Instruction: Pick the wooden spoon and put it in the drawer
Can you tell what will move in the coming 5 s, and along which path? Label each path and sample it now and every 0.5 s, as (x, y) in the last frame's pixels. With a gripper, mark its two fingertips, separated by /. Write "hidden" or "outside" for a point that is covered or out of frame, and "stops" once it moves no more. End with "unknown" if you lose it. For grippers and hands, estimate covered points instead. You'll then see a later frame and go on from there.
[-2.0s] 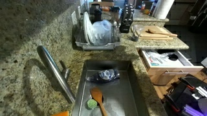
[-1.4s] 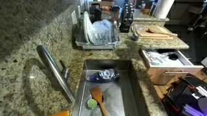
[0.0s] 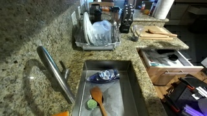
black robot gripper: outside outside outside outside (193, 26)/(200, 29) (186, 25)/(194, 28) (181, 23)/(188, 26) (172, 23)/(179, 26) (168, 27)/(175, 30) (166, 30)/(172, 33) (166, 33)/(171, 36)

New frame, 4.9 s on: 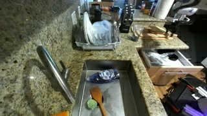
wooden spoon: (162, 33) (162, 33) (163, 34) (165, 30) (169, 25) (172, 26) (171, 30) (170, 35) (169, 43) (173, 54) (185, 57)
black robot gripper: (166, 33)/(171, 36) (166, 34)/(171, 37) (168, 35)/(169, 36) (170, 30)/(171, 32) (173, 26)/(175, 27) (176, 28)/(178, 29) (177, 31)/(178, 32) (176, 34)/(178, 36) (176, 41)/(178, 42) (180, 50)/(182, 52) (192, 53)/(195, 54)

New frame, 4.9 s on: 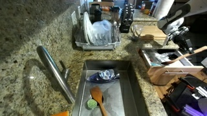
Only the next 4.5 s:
wooden spoon: (184, 56) (190, 60) (199, 61) (199, 57) (199, 48) (193, 42) (185, 42) (178, 42) (175, 46) (178, 56)
black robot gripper: (190, 52)/(192, 54) (200, 54)/(202, 55) (206, 52)/(206, 53) (206, 48)/(206, 50) (206, 40)/(206, 42) (201, 34)/(203, 36) (191, 35)/(193, 37) (182, 36)/(183, 38) (175, 37)/(178, 38) (175, 35)/(180, 37)

